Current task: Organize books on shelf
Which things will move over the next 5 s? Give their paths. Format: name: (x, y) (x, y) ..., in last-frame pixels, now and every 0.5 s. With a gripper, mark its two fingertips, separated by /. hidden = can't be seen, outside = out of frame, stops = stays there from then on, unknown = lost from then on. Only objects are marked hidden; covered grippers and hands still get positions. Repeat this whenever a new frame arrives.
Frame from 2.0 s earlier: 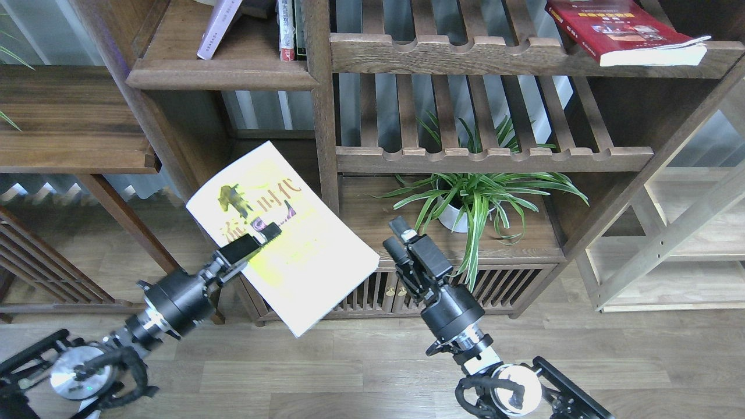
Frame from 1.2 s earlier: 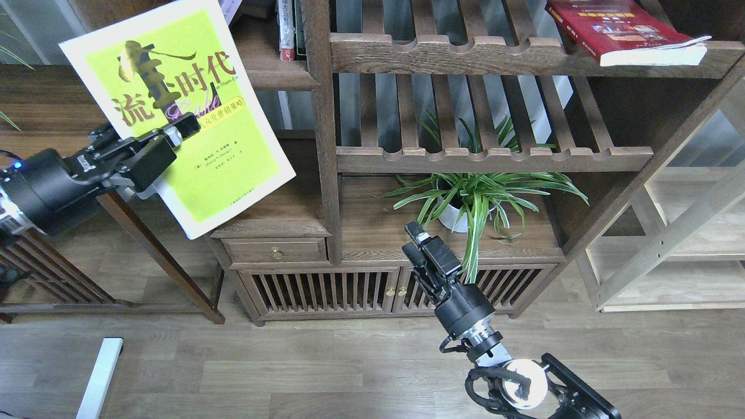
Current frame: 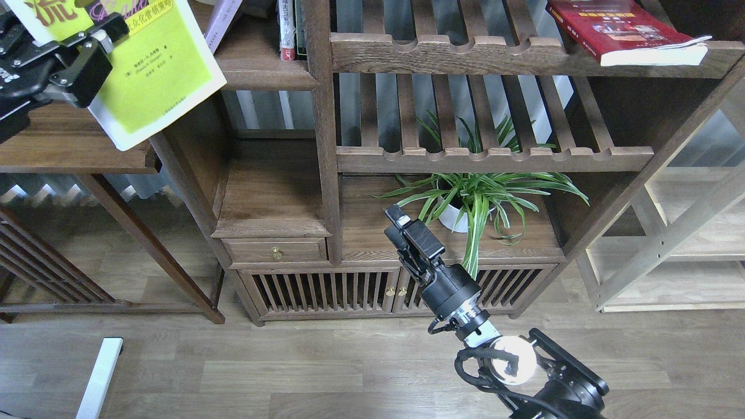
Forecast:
yellow-green book: (113, 26) (90, 0) (108, 0) (133, 0) (158, 0) (174, 0) (182, 0) (160, 0) stops
robot's left gripper: (127, 18)/(128, 19) outside outside outside outside outside outside outside outside outside outside
robot's right gripper: (406, 207)/(370, 231) (397, 209)/(362, 234) (397, 210)/(362, 235) (397, 208)/(362, 233) (397, 206)/(361, 231) (396, 211)/(360, 236) (392, 215)/(356, 240) (388, 217)/(352, 243) (396, 203)/(359, 228) (425, 160)/(385, 181) (492, 100)/(445, 114)

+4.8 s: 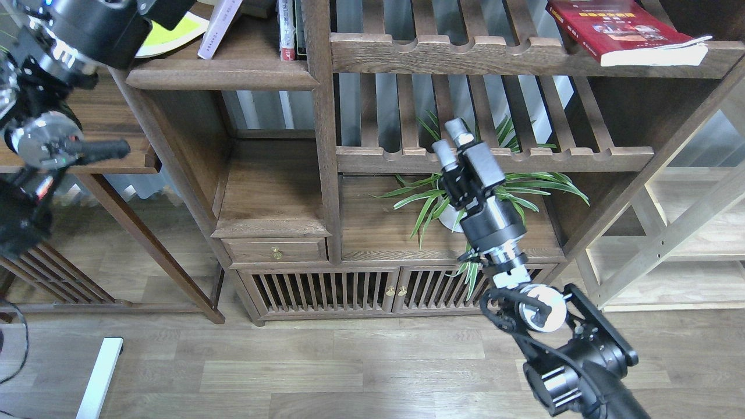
red book: (622, 26) (622, 26) (622, 26) (622, 26) (622, 26) (621, 26) (618, 25) (627, 12) (612, 13) (533, 28) (447, 48)
robot's left gripper: outside outside (278, 45)/(343, 87) (286, 50)/(351, 92) (284, 49)/(350, 91) (283, 50)/(347, 93) (279, 51)/(343, 94) (277, 51)/(341, 94) (276, 74)/(337, 112) (275, 77)/(337, 110) (306, 95)/(359, 135)
robot's right gripper: (465, 122)/(421, 139) (554, 97)/(505, 106) (631, 88)/(578, 93) (670, 64)/(615, 68) (661, 56)/(609, 60) (663, 49)/(624, 53) (624, 50)/(616, 51) (621, 36)/(617, 37) (605, 26)/(602, 26) (517, 57)/(514, 57) (452, 71)/(449, 72)

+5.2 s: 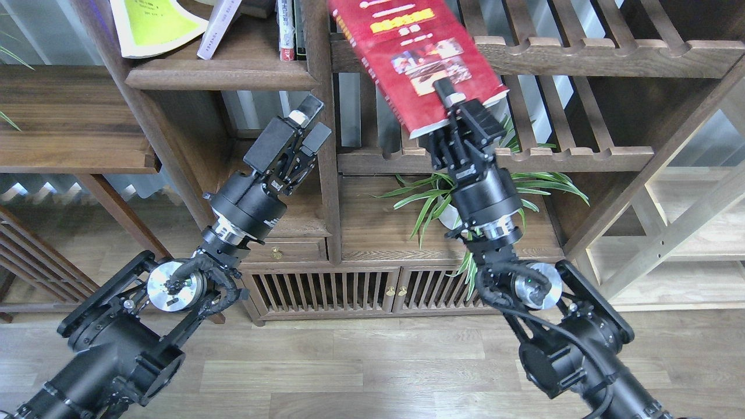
red book: (416, 57) (369, 99) (330, 119) (330, 129) (331, 128) (327, 124) (324, 122) (303, 116) (271, 97) (223, 46) (178, 6)
robot's left gripper: (308, 95)/(359, 137) (303, 95)/(354, 136) (300, 102)/(351, 145) (315, 110)/(361, 152) (330, 121)/(344, 134) (334, 130)/(336, 132) (329, 129)/(332, 132) (321, 137)/(323, 140) (276, 95)/(280, 101) (213, 15)/(222, 30) outside
robot's right gripper: (425, 87)/(422, 88) (389, 124)/(387, 125) (353, 143)/(350, 145) (348, 158)/(345, 160) (348, 157)/(344, 160) (352, 154)/(340, 162) (392, 132)/(356, 152) (467, 107)/(428, 118) (473, 119)/(435, 129) (470, 100)/(431, 112) (461, 89)/(421, 101)

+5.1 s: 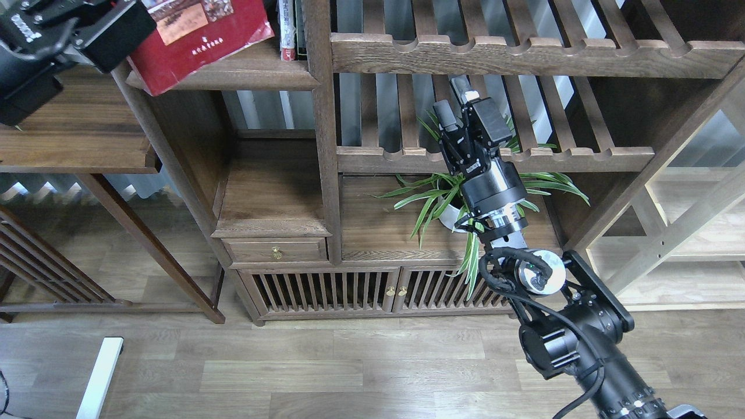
red book: (171, 0) (82, 0) (128, 0) hidden hidden (186, 0) (178, 0) stops
robot's left gripper: outside outside outside outside outside outside outside outside outside outside outside/(331, 15)
robot's right gripper: (461, 87)/(421, 100) (449, 91)/(409, 105) (446, 81)/(406, 96) (448, 83)/(407, 98) (452, 82)/(411, 96) (453, 83)/(413, 98) (454, 84)/(413, 98) (453, 77)/(412, 91) (451, 73)/(409, 88) (452, 64)/(409, 79) (447, 25)/(402, 42)

